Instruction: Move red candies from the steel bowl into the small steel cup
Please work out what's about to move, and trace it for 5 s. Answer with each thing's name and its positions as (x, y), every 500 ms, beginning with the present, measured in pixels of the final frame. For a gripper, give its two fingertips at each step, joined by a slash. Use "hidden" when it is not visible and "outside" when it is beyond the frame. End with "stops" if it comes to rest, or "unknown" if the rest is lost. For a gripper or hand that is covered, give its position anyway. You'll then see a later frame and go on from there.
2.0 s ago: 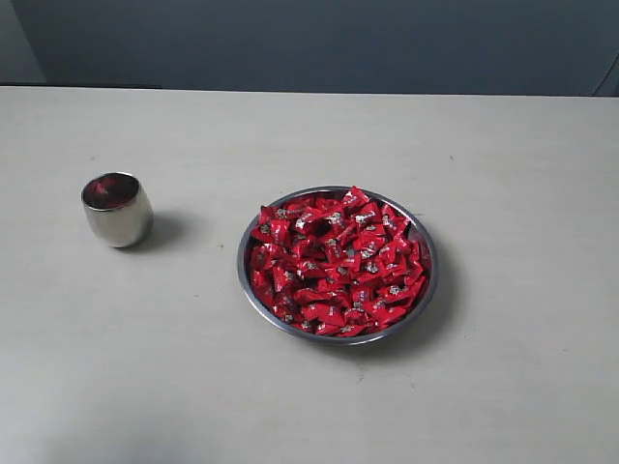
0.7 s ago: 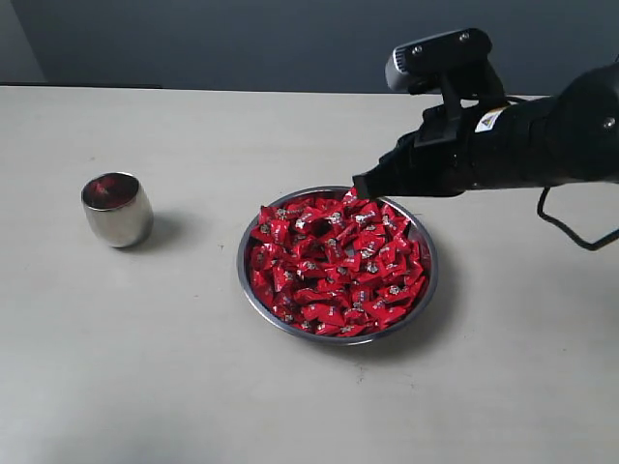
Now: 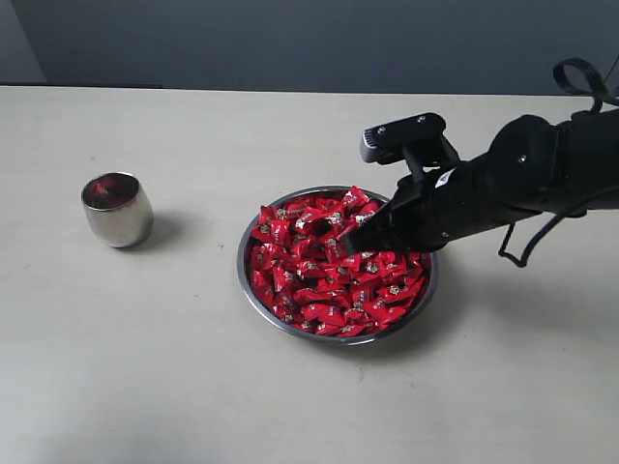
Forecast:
robot's right gripper: (377, 237)/(377, 237) (348, 247)/(373, 236) (333, 251)/(357, 243) (349, 255)/(373, 248) (344, 264)/(369, 258) (343, 262)/(367, 258) (337, 261)/(361, 257) (336, 259)/(360, 256) (335, 258)/(360, 254) (326, 266)/(350, 261) (332, 264)/(345, 262)

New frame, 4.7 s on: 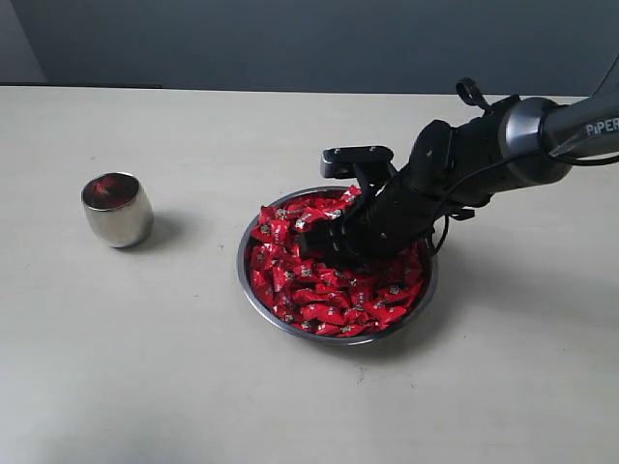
red wrapped candy: hidden hidden hidden (356, 183) hidden hidden hidden (151, 167) (107, 172) (94, 175) (94, 177)
robot's right gripper: (326, 265)/(349, 261) (332, 263)/(344, 260) (329, 239)/(341, 235) (347, 189)/(360, 185) (372, 198)/(385, 195) (354, 225)/(367, 219) (243, 162)/(256, 159) (140, 157)/(153, 154) (97, 158)/(110, 155) (82, 167)/(95, 166) (83, 167)/(96, 166)

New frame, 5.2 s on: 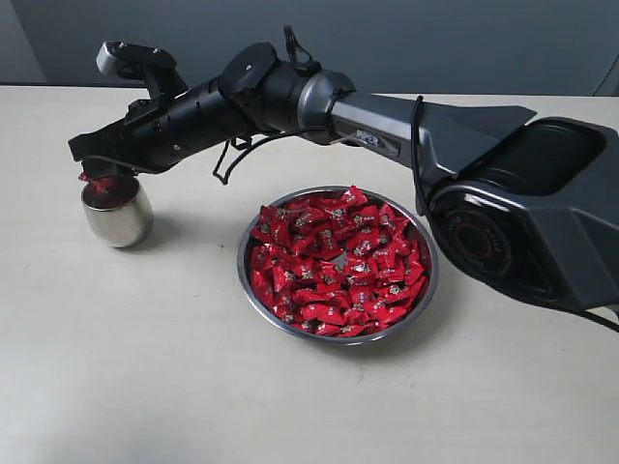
red wrapped candy: (94, 178) (100, 184) (105, 187) hidden hidden (121, 202) stops
robot's right gripper: (83, 167)/(96, 165) (90, 173)/(103, 171) (100, 178)/(113, 175) (100, 177)/(110, 170) (100, 176)/(110, 169) (89, 184)/(120, 163) (99, 180)/(125, 164) (113, 164)/(113, 164) (129, 92)/(129, 92) (284, 150)/(284, 150) (374, 207)/(374, 207)

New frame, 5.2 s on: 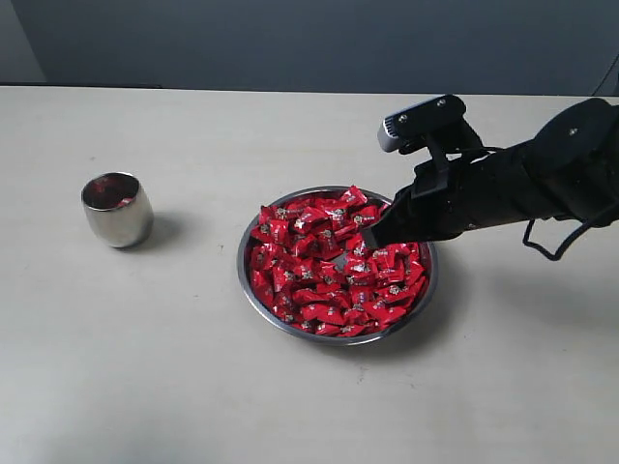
red wrapped candy: (363, 244) (363, 244) (363, 244) (363, 244) (363, 244) (360, 245) (359, 248) (358, 250) (349, 257) (346, 261) (346, 242)
robot's right gripper: (385, 219)/(385, 219) (387, 237)/(387, 237) (367, 240)/(392, 233) (374, 243)/(399, 237) (374, 252)/(399, 246) (370, 253)/(394, 249) (367, 253)/(391, 249) (365, 255)/(390, 251) (350, 263)/(374, 258) (356, 270)/(372, 266) (361, 258)/(373, 254)

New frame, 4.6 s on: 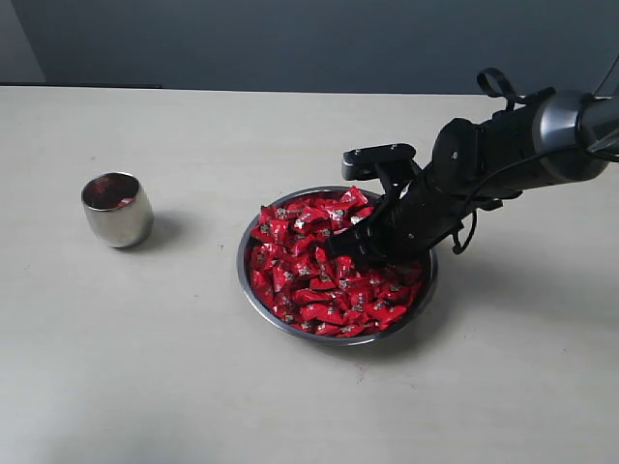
red wrapped candy: (346, 261) (346, 238) (347, 219) (294, 193) (211, 172) (160, 171) (140, 178) (114, 175) (108, 175) (104, 173) (108, 183)
robot's right gripper: (358, 270)/(374, 266) (359, 247)/(371, 243) (357, 221)/(369, 216) (300, 201)/(312, 198) (197, 172)/(208, 172) (146, 155)/(158, 150) (128, 171)/(139, 164) (109, 175)/(120, 167) (103, 177)/(112, 167) (100, 171)/(109, 161) (98, 167)/(107, 157)

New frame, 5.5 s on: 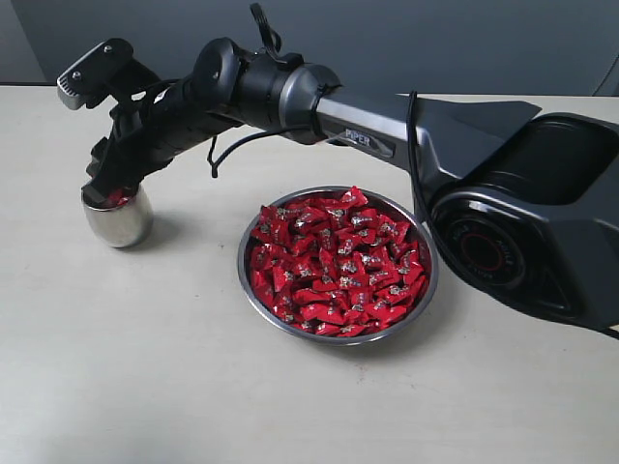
robot's right gripper: (89, 174)/(114, 148) (105, 172)/(110, 167) (151, 129)/(151, 129) (305, 154)/(305, 154) (375, 189)/(375, 189) (335, 243)/(335, 243) (319, 247)/(319, 247) (310, 235)/(310, 235) (306, 254)/(330, 242) (311, 258)/(334, 245) (314, 268)/(337, 256)

